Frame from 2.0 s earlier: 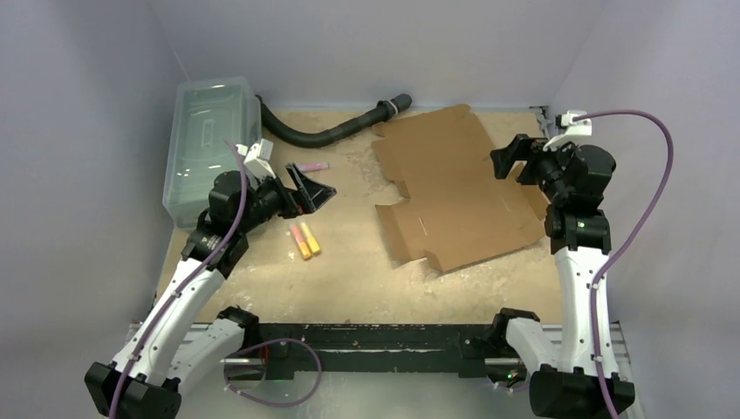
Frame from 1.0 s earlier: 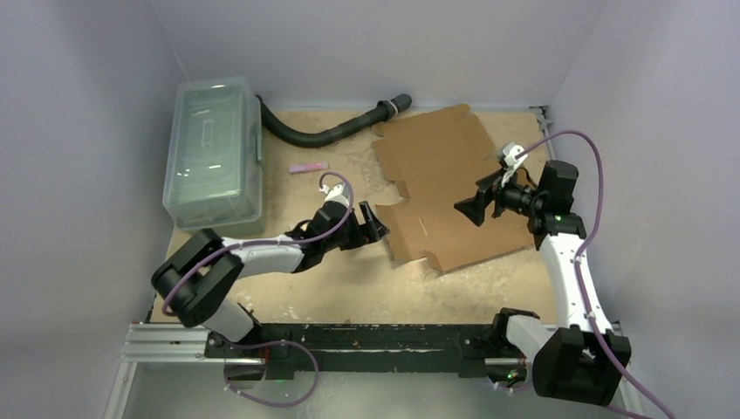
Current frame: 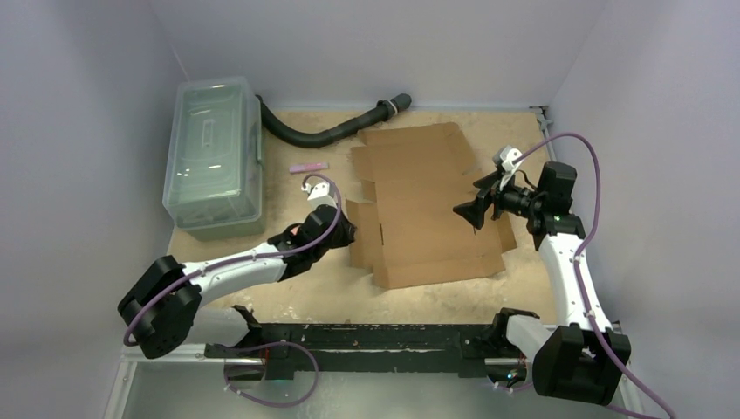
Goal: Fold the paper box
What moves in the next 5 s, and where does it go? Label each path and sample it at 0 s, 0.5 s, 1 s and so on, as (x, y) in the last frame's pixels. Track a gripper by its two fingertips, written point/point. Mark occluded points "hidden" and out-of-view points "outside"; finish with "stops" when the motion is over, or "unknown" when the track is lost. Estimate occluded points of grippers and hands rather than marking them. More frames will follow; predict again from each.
brown cardboard box blank: (429, 206) (418, 216) (411, 207) (404, 198) (399, 183) (397, 180) (393, 178) (393, 177) (399, 175) (419, 177) (442, 174)
robot's left gripper: (353, 227)/(354, 227) (344, 226)/(346, 226) (357, 195)/(358, 196) (358, 158)/(359, 160) (358, 131)/(359, 132) (367, 125)/(368, 127) (379, 121)/(379, 123) (384, 122)/(384, 124) (385, 118)/(385, 119) (387, 118)/(391, 130) (299, 118)/(335, 142)
robot's right gripper: (454, 207)/(474, 184) (460, 194)/(480, 175) (462, 175)/(478, 156) (464, 164)/(480, 143) (476, 136)/(496, 107) (482, 120)/(498, 80) (459, 132)/(464, 91) (466, 137)/(467, 98) (471, 127)/(471, 111) (485, 125)/(485, 124) (497, 133)/(497, 132)

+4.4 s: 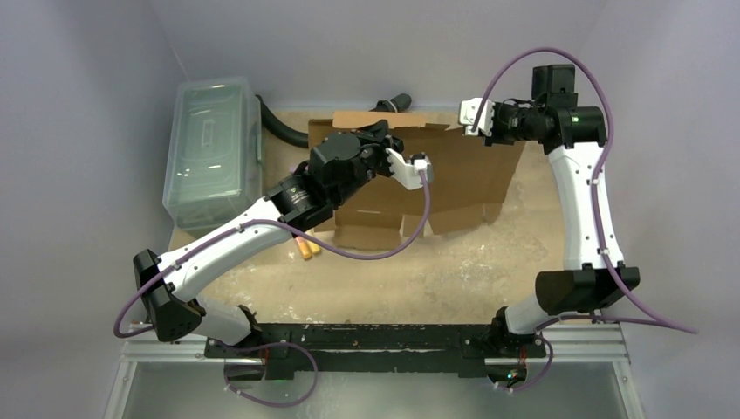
brown cardboard box blank: (414, 177) (437, 175) (461, 173) (471, 194) (467, 192) (465, 196) (465, 201) (448, 189) (412, 166) (389, 155) (378, 151)
robot's left gripper: (386, 120)/(387, 123) (312, 110)/(346, 137) (331, 132)/(357, 152) (343, 128)/(363, 151) (359, 165)/(371, 179) (369, 149)/(379, 167) (391, 175)/(393, 184) (389, 176)/(389, 176) (357, 145)/(358, 146) (313, 122)/(315, 124) (302, 122)/(304, 123)
robot's right gripper: (478, 126)/(478, 125) (497, 131)/(497, 130) (498, 141)/(498, 140) (504, 142)/(504, 142) (499, 142)/(499, 141) (501, 139)/(501, 139) (502, 143)/(502, 142) (507, 137)/(507, 136) (489, 153)/(493, 142) (488, 165)/(510, 133) (468, 183)/(488, 169)

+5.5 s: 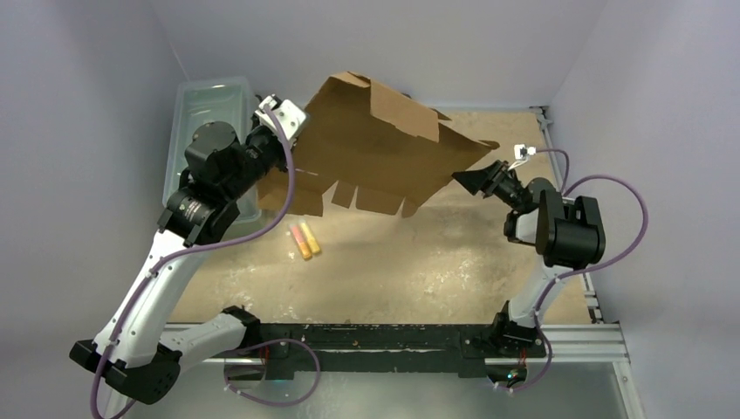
brown cardboard box blank: (365, 148) (374, 151) (394, 146) (420, 153) (443, 183) (441, 184) (438, 182) (440, 182) (440, 184) (438, 186) (433, 185)
robot's left gripper: (302, 124)/(303, 125) (305, 131)/(307, 133) (306, 140)/(308, 141) (336, 173)/(337, 174) (347, 182)/(357, 186) (317, 150)/(347, 162) (310, 164)/(332, 168) (331, 174)/(347, 171) (338, 185)/(352, 182) (347, 181)/(349, 181) (316, 63)/(341, 73)
robot's right gripper: (454, 172)/(462, 171) (446, 166)/(452, 163) (467, 154)/(467, 154) (516, 149)/(516, 149) (526, 159)/(527, 159) (524, 163)/(524, 163) (520, 164)/(521, 163) (517, 167)/(518, 166) stops

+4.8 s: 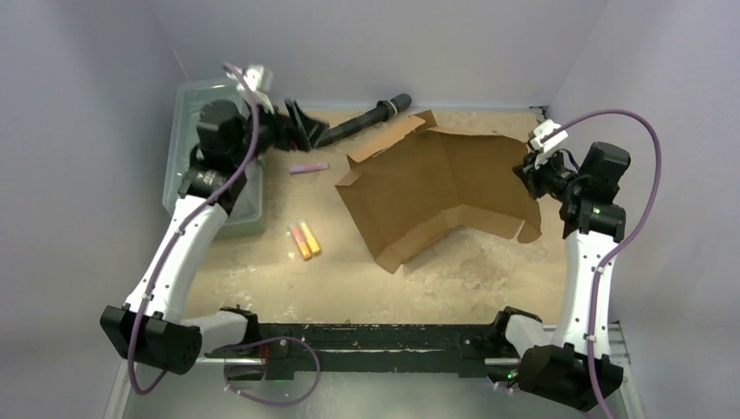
brown cardboard box blank: (436, 186) (427, 183) (424, 173) (433, 158) (439, 155) (445, 152) (449, 149) (449, 149) (446, 152) (443, 154) (442, 156)
robot's left gripper: (301, 119)/(328, 124) (394, 78)/(416, 90) (374, 71)/(394, 81) (367, 66)/(381, 78) (370, 66)/(388, 84) (354, 81)/(378, 124) (381, 100)/(394, 123) (375, 100)/(376, 102) (344, 76)/(358, 90) (354, 43)/(375, 64) (381, 62)/(395, 79)
robot's right gripper: (515, 167)/(516, 167) (505, 162)/(506, 162) (511, 141)/(512, 140) (510, 142)/(510, 142) (511, 132)/(512, 132) (512, 127)/(512, 127) (512, 126)/(513, 125) (516, 117)/(516, 116) (509, 119)/(509, 119) (503, 126)/(503, 125) (500, 128)/(500, 128)

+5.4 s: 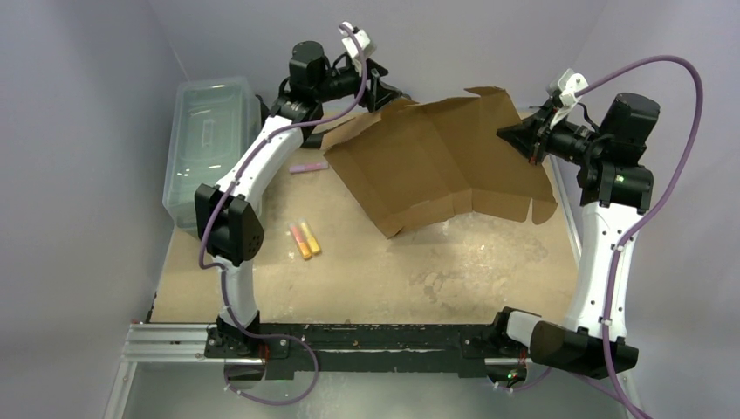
brown cardboard box blank: (441, 159) (442, 161) (445, 163) (446, 161) (446, 158) (446, 161) (446, 169) (446, 178) (442, 183) stops
robot's left gripper: (389, 72)/(401, 91) (396, 83)/(405, 105) (398, 93)/(404, 115) (404, 94)/(406, 114) (408, 107)/(408, 119) (409, 112)/(409, 113) (299, 77)/(322, 89) (296, 190)/(316, 191) (322, 202)/(336, 198) (306, 130)/(330, 136) (357, 139)/(381, 165)
robot's right gripper: (499, 129)/(500, 128) (499, 129)/(499, 129) (497, 127)/(497, 126) (495, 125)/(496, 124) (492, 122)/(492, 121) (492, 122)/(493, 121) (493, 130)/(494, 129) (491, 135)/(491, 135) (488, 140)/(488, 140) stops

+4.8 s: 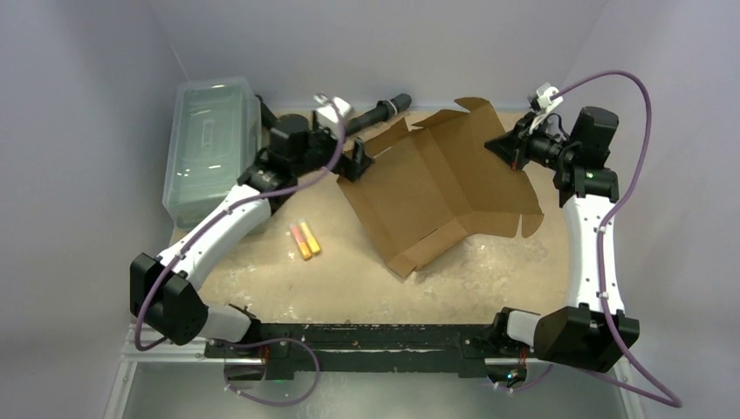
brown cardboard box blank: (439, 185) (439, 185) (435, 180) (429, 179) (423, 179) (424, 184) (424, 190) (424, 197) (421, 203) stops
robot's left gripper: (345, 139)/(372, 159) (363, 133)/(377, 148) (363, 146)/(364, 147) (357, 159)/(359, 160) (359, 159)/(359, 161) (364, 146)/(365, 147) (376, 151)/(377, 152) (361, 165)/(368, 172) (309, 181)/(341, 182) (334, 247)/(358, 237) (361, 232)/(362, 231)
robot's right gripper: (486, 142)/(487, 142) (486, 142)/(487, 142) (485, 135)/(486, 135) (468, 129)/(468, 129) (463, 130)/(464, 129) (470, 125)/(470, 125) (465, 121)/(465, 120) (444, 137)/(444, 137) (444, 149)/(445, 148) (445, 150)/(445, 150) (445, 156)/(445, 155)

